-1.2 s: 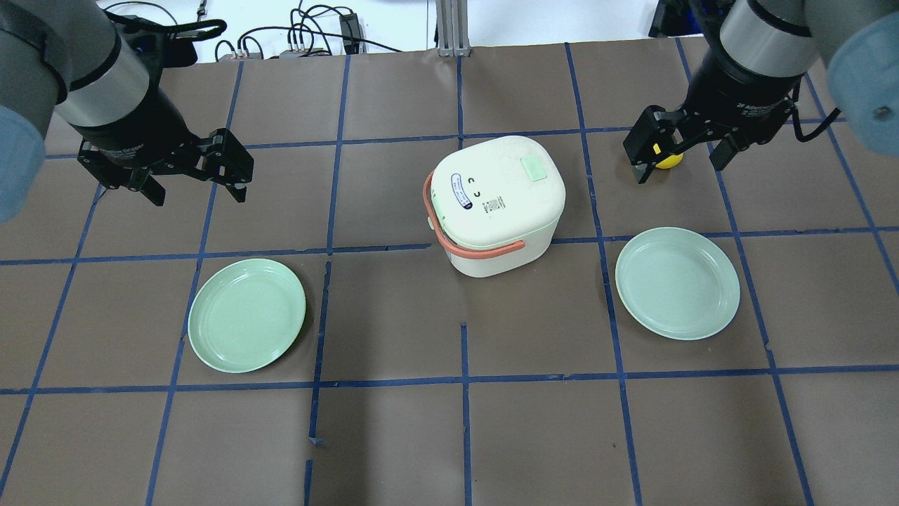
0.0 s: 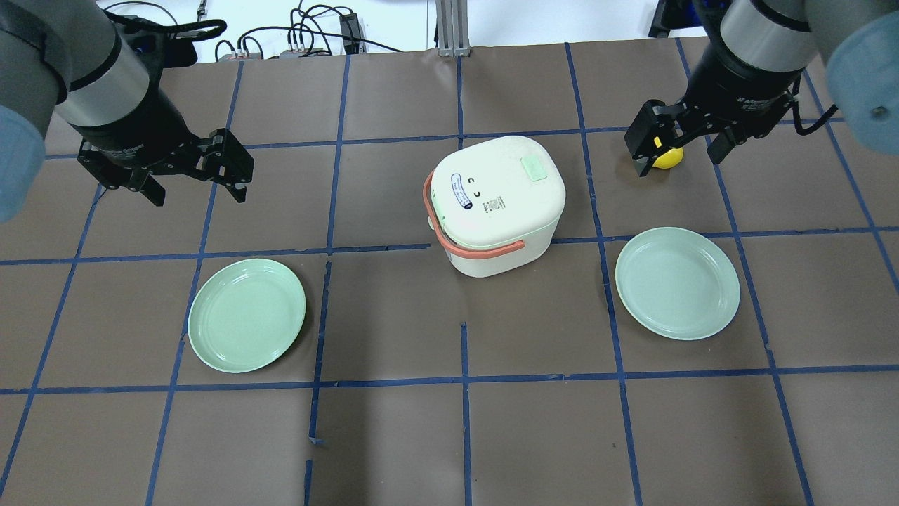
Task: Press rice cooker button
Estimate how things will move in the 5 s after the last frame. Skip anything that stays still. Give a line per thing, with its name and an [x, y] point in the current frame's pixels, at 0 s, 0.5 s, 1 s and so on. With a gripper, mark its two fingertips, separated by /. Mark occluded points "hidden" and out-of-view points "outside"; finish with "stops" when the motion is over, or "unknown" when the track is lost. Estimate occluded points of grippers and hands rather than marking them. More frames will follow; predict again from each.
robot's right gripper: [641, 169]/[710, 158] [639, 161]/[659, 158] [603, 146]/[604, 146] [572, 132]/[572, 131] [556, 136]/[556, 136] [544, 149]/[544, 149] [541, 159]/[542, 159] [537, 161]/[537, 161] stops

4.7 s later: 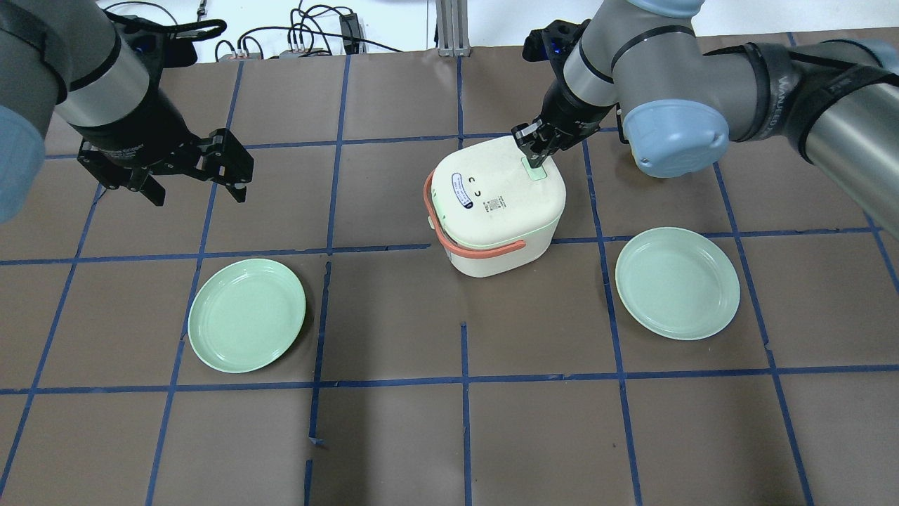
robot's right gripper: [534, 161]/[534, 161] [534, 160]/[534, 160] [536, 154]/[540, 153] [548, 153]/[589, 145] [608, 143]/[676, 134] [643, 145]/[717, 135] [648, 158]/[723, 148] [651, 166]/[725, 156] [656, 177]/[730, 164] stops

